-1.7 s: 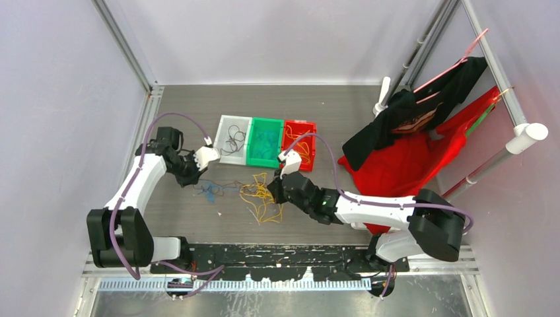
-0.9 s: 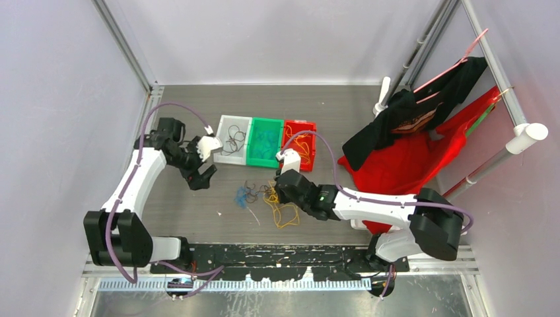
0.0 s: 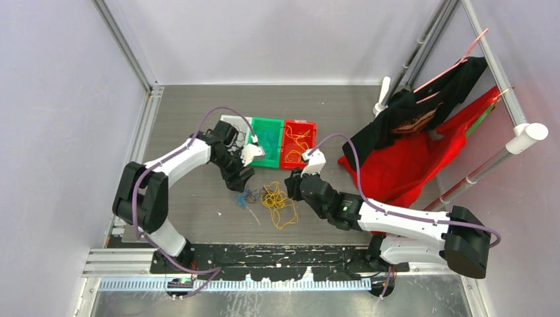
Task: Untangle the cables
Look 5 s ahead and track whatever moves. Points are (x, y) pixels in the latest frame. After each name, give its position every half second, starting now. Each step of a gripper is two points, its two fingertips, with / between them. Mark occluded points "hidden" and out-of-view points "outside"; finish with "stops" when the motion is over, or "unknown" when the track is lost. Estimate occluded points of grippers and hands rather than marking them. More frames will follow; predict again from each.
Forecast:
blue cable: (242, 199) (240, 198) (238, 196) (232, 185) (230, 180) (230, 173) (231, 166) (223, 144) (205, 111) (210, 93) (238, 108)
yellow cable: (278, 203) (277, 204) (274, 205) (264, 207) (257, 205) (250, 203) (254, 204) (260, 204) stops
dark brown cable: (254, 194) (252, 197) (249, 199) (241, 199) (240, 194) (243, 190) (260, 189) (273, 187) stops
dark brown cable: (259, 194) (258, 197) (254, 199) (246, 199) (243, 195) (244, 191) (260, 191) (273, 188) stops
robot's left gripper: (238, 177)/(243, 190) (240, 186)/(243, 193) (236, 184)/(236, 184) (228, 170)/(228, 170) (228, 167)/(228, 168) (231, 164)/(231, 164) (224, 152)/(224, 153) (210, 128)/(210, 128) (185, 77)/(186, 78) (180, 44)/(181, 45) (225, 91)/(226, 92)
robot's right gripper: (286, 180)/(293, 179) (286, 173)/(290, 173) (277, 174)/(283, 173) (240, 175)/(252, 167) (229, 172)/(240, 164) (225, 166)/(236, 159) (255, 169)/(266, 165) (264, 168)/(275, 165) (263, 173)/(273, 171) (259, 176)/(269, 173) (269, 170)/(278, 169)

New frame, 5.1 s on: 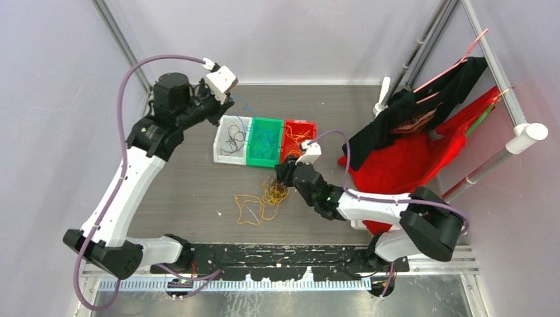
blue cable: (246, 115) (260, 130) (264, 131) (264, 140) stops
yellow cable: (263, 202) (263, 201) (263, 201) (263, 201) (263, 201) (263, 201) (263, 201) (263, 202) (259, 203) (256, 205) (251, 206)
dark brown cable: (275, 186) (277, 187) (277, 187) (277, 187) (277, 187) (277, 187) (277, 187) (275, 187) (268, 187) (261, 187) (252, 186)
dark brown cable: (276, 187) (277, 187) (277, 187) (277, 187) (277, 187) (277, 187) (277, 187) (276, 187) (269, 188) (261, 189) (253, 188)
robot's left gripper: (233, 100)/(233, 101) (252, 107)/(252, 107) (258, 102)/(258, 102) (260, 119)/(260, 120) (260, 135)/(261, 135) (261, 137)/(264, 143) (251, 118)/(263, 135) (230, 146)/(240, 163) (228, 162)/(235, 180) (233, 169)/(239, 184) (233, 181)/(238, 196)
robot's right gripper: (277, 165)/(286, 165) (293, 154)/(302, 155) (297, 157)/(305, 158) (297, 156)/(305, 158) (300, 156)/(307, 157) (300, 157)/(306, 158) (286, 162)/(296, 162) (268, 181)/(279, 179) (270, 183)/(270, 183) (254, 173)/(254, 173) (238, 165)/(238, 165)

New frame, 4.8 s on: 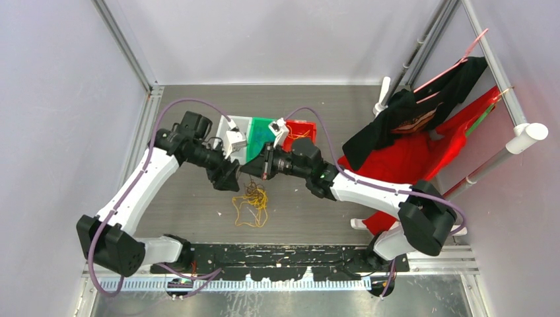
yellow cable: (252, 206) (248, 205) (246, 204) (246, 202) (243, 198) (243, 200) (245, 203) (246, 207) (247, 211) (246, 200) (238, 187)
dark brown cable: (254, 187) (249, 185) (247, 184) (244, 181) (232, 176) (229, 181) (230, 186) (233, 185) (237, 179) (233, 151) (220, 131)
dark brown cable: (255, 188) (250, 187) (248, 185) (247, 183) (239, 179) (238, 184) (239, 189) (241, 194) (244, 199) (244, 180) (237, 165)
robot's left gripper: (235, 175)/(240, 189) (236, 172)/(242, 188) (243, 175)/(246, 184) (240, 174)/(241, 174) (231, 162)/(232, 163) (232, 168)/(232, 169) (233, 171)/(233, 172) (233, 168)/(233, 169) (230, 151)/(230, 151) (218, 108)/(218, 108) (183, 53)/(184, 54)
robot's right gripper: (241, 168)/(241, 168) (233, 162)/(233, 162) (233, 162)/(233, 162) (239, 171)/(240, 169) (258, 185)/(264, 177) (243, 170)/(251, 160) (231, 173)/(238, 162) (214, 181)/(220, 170) (229, 189)/(238, 180) (235, 189)/(245, 181) (240, 192)/(247, 188)

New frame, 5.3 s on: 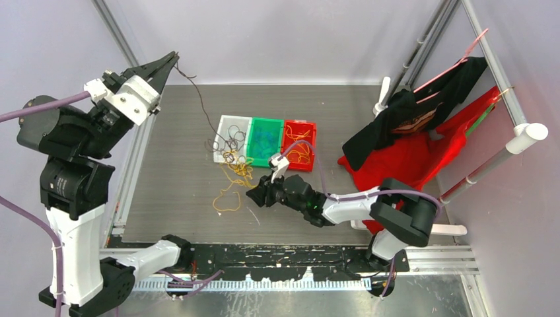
yellow cable: (232, 181) (222, 176) (227, 183) (230, 188) (242, 193) (251, 197) (256, 199) stops
dark brown cable: (211, 123) (203, 123) (208, 127) (209, 126) (206, 106) (213, 108) (227, 125) (233, 134) (234, 136) (233, 137) (233, 142)
dark brown cable: (233, 158) (216, 156) (223, 166) (230, 175) (249, 186) (261, 191) (266, 193) (270, 195) stops
robot's left gripper: (178, 52)/(179, 52) (188, 70)/(189, 71) (190, 74)/(191, 75) (186, 68)/(187, 69) (165, 26)/(166, 27) outside (201, 77)/(201, 78) (220, 92)/(221, 92) (225, 95)/(226, 96) (226, 104)/(226, 104) (232, 136)/(233, 136)
robot's right gripper: (247, 192)/(253, 188) (234, 175)/(248, 160) (223, 172)/(230, 163) (231, 175)/(231, 175) (259, 194)/(260, 194) (277, 200)/(277, 200) (272, 198)/(272, 198) (277, 199)/(278, 199) stops

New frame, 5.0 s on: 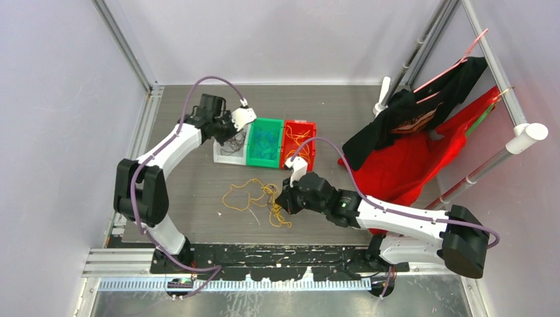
yellow cable: (260, 201) (257, 201) (258, 200) (255, 201) (254, 199) (253, 193) (253, 191) (242, 182) (225, 171) stops
dark brown cable: (271, 196) (267, 196) (270, 195) (264, 198) (262, 195) (262, 189) (261, 187) (245, 173) (225, 161) (242, 181) (236, 176)
robot's left gripper: (233, 136)/(233, 136) (234, 135)/(238, 143) (227, 119)/(236, 141) (253, 167)/(246, 187) (259, 175)/(257, 183) (254, 173)/(254, 174) (245, 167)/(245, 168) (230, 145)/(231, 146) (223, 135)/(223, 135) (226, 139)/(226, 140) (226, 139)/(227, 140)
robot's right gripper: (277, 200)/(277, 200) (273, 198)/(273, 197) (276, 196)/(276, 196) (267, 196)/(267, 196) (264, 194)/(264, 194) (264, 186)/(264, 186) (269, 183)/(269, 183) (271, 179)/(273, 179) (271, 177)/(277, 176) (249, 191)/(255, 186) (242, 183)/(249, 178)

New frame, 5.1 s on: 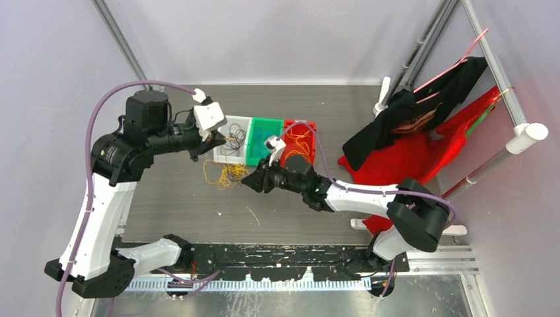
yellow cable: (226, 171) (226, 174) (226, 174) (226, 174) (235, 180) (245, 185) (250, 191) (244, 195) (238, 199) stops
dark brown cable: (234, 174) (233, 179) (233, 179) (233, 179) (238, 181) (244, 183) (246, 185) (241, 186) (237, 187) (234, 178) (233, 165)
robot's left gripper: (226, 139)/(226, 140) (222, 140)/(222, 140) (223, 140)/(224, 141) (225, 140)/(226, 141) (226, 138)/(226, 139) (223, 144)/(223, 144) (221, 171)/(227, 189) (233, 173)/(234, 191) (236, 181)/(236, 184) (230, 163)/(230, 163) (227, 151)/(227, 152)
robot's right gripper: (243, 180)/(245, 178) (246, 181)/(251, 178) (245, 202)/(253, 192) (238, 188)/(246, 177) (237, 184)/(241, 179) (249, 179)/(249, 179) (259, 189)/(259, 189) (248, 189)/(248, 189) (243, 191)/(243, 191) (243, 190)/(244, 187) (251, 163)/(263, 148)

